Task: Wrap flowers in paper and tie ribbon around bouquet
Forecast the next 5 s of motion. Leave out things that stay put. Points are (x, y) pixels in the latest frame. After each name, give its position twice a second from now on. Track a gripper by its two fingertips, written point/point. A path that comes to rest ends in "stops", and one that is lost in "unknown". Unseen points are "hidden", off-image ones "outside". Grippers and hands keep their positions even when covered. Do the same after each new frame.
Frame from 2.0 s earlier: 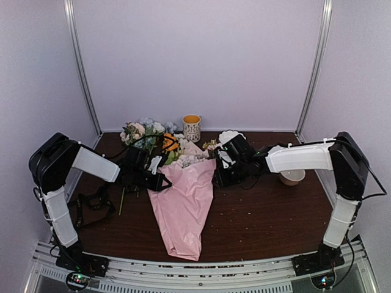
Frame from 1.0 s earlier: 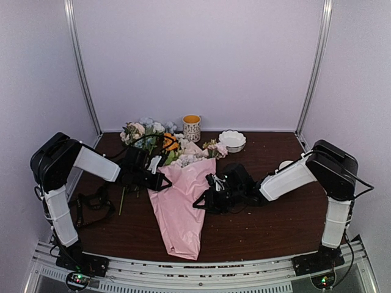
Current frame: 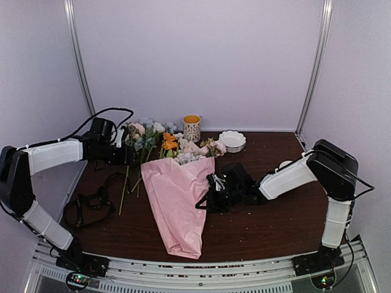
black printed ribbon: (92, 203) (92, 203) (91, 193) (89, 166) (117, 208) (149, 230) (153, 237) stops
robot's left gripper: (127, 160)/(140, 159) (103, 180)/(117, 178) (110, 177)/(110, 177) (96, 95)/(96, 95) (159, 183)/(159, 184) (225, 231)/(224, 236) (177, 172)/(192, 184) (142, 203)/(160, 196) (142, 204)/(155, 196) (141, 202)/(159, 194) (159, 206)/(167, 201)
robot's right gripper: (197, 207)/(197, 207) (197, 207)/(197, 207) (197, 206)/(197, 207) (197, 206)/(197, 206) (197, 205)/(197, 206) (198, 199)/(198, 200) stops

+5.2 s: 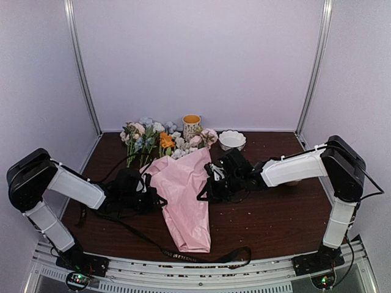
bouquet in pink paper: (184, 186) (186, 187) (186, 187) (185, 186) (186, 183) (191, 187) (192, 186) (193, 181) (194, 184) (194, 186) (193, 187)
black printed ribbon: (153, 237) (153, 237) (153, 237) (160, 236) (185, 218) (209, 195) (195, 206) (189, 187) (185, 173) (166, 203) (162, 207)
robot's left gripper: (167, 203)/(167, 203) (167, 201)/(167, 201) (166, 201)/(166, 201) (166, 196)/(166, 196) (166, 185)/(166, 184) (174, 197)/(174, 197) (177, 193)/(177, 193) (183, 174)/(183, 174) (184, 192)/(184, 192) (182, 198)/(182, 198) (178, 199)/(181, 198)
robot's right gripper: (198, 199)/(199, 199) (219, 198)/(231, 197) (243, 259)/(254, 252) (245, 244)/(245, 244) (272, 174)/(272, 174) (280, 95)/(280, 95) (270, 118)/(270, 118) (270, 80)/(270, 80) (248, 78)/(248, 78) (181, 189)/(182, 189) (189, 207)/(189, 207)

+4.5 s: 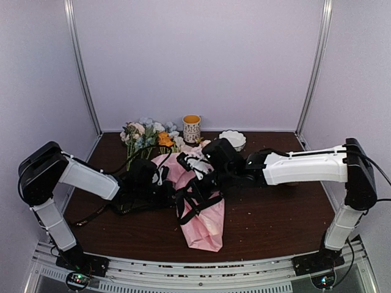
black printed ribbon: (165, 205) (161, 207) (161, 207) (161, 207) (163, 207) (170, 202) (184, 196) (192, 195) (194, 195) stops
robot's left gripper: (182, 198)/(182, 198) (177, 199)/(181, 197) (143, 186)/(159, 179) (97, 210)/(116, 199) (108, 205)/(114, 201) (111, 195)/(111, 195) (173, 174)/(173, 174) (192, 171)/(193, 171) (190, 171)/(190, 171) (192, 179)/(192, 180) (190, 181)/(190, 181)
robot's right gripper: (183, 193)/(183, 192) (190, 207)/(190, 207) (190, 207)/(190, 207) (189, 207)/(189, 207) (189, 207)/(189, 207) (189, 207)/(189, 207) (184, 194)/(184, 194) (169, 177)/(173, 177) (180, 162)/(187, 164) (186, 164)/(193, 166) (194, 165)/(200, 167)

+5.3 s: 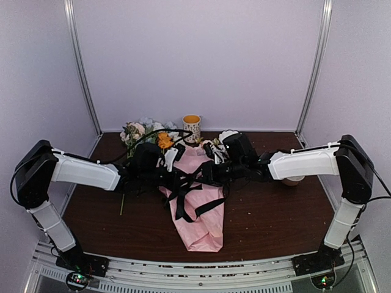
black printed ribbon: (195, 198) (195, 198) (195, 197) (198, 199) (198, 202) (198, 203) (192, 197) (184, 194) (187, 196) (193, 196) (193, 195)
robot's left gripper: (190, 178)/(190, 178) (192, 179)/(192, 179) (180, 175)/(186, 177) (179, 185)/(184, 186) (176, 184)/(186, 188) (179, 189)/(185, 192) (174, 179)/(174, 179) (143, 157)/(146, 157) (164, 167)/(171, 177) (181, 190)/(184, 202) (184, 191)/(184, 191)
robot's right gripper: (191, 178)/(198, 180) (192, 183)/(192, 183) (194, 182)/(194, 182) (207, 190)/(207, 190) (217, 198)/(217, 198) (215, 198)/(215, 198) (212, 196)/(212, 196) (211, 198)/(211, 198) (208, 200)/(208, 200) (208, 202)/(208, 202) (210, 204)/(210, 204)

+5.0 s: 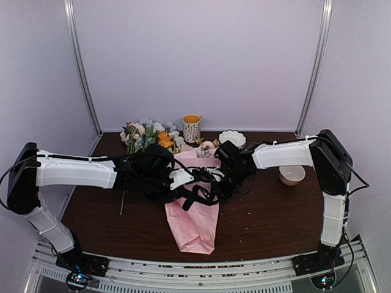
black printed ribbon: (193, 195) (192, 192) (192, 193) (192, 193) (192, 193) (192, 193) (192, 194) (194, 194) (196, 195) (201, 186) (199, 186)
robot's left gripper: (184, 191)/(184, 191) (182, 184)/(182, 185) (182, 188)/(182, 188) (182, 191)/(182, 191) (184, 191)/(184, 191) (184, 191)/(184, 192) (183, 191)/(183, 191) (181, 194)/(181, 194) (180, 194)/(181, 194) (180, 194)/(180, 194) (175, 186)/(182, 194)
robot's right gripper: (210, 204)/(210, 204) (205, 198)/(210, 195) (207, 177)/(217, 176) (193, 205)/(204, 203) (190, 206)/(202, 205) (189, 204)/(202, 204) (202, 207)/(203, 207) (218, 204)/(218, 204) (244, 207)/(244, 207) (252, 171)/(252, 171) (245, 168)/(245, 168)

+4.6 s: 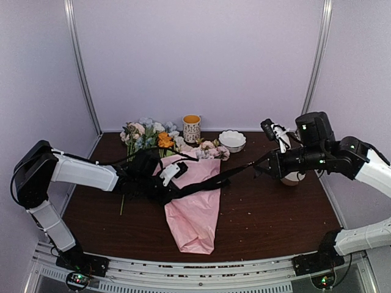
bouquet in pink paper: (188, 187) (188, 187) (188, 187) (188, 187) (188, 187) (190, 186) (190, 186) (189, 187) (194, 184) (197, 184) (196, 187)
black printed ribbon: (202, 184) (199, 187) (196, 189) (195, 191) (196, 192) (198, 177) (192, 175) (185, 175) (194, 181) (205, 187) (209, 182)
robot's left gripper: (181, 193)/(181, 193) (174, 184)/(181, 194) (157, 181)/(161, 185) (136, 196)/(148, 205) (148, 195)/(157, 205) (148, 188)/(148, 188) (143, 182)/(143, 182) (162, 166)/(162, 166) (102, 196)/(102, 196) (85, 204)/(85, 204) (87, 202)/(87, 202)
robot's right gripper: (253, 166)/(254, 166) (245, 168)/(245, 168) (246, 165)/(246, 165) (245, 167)/(245, 166) (243, 165)/(243, 165) (257, 144)/(257, 144) (237, 122)/(237, 122) (179, 122)/(179, 122) (318, 145)/(318, 145) (334, 172)/(334, 172) (323, 155)/(323, 155)

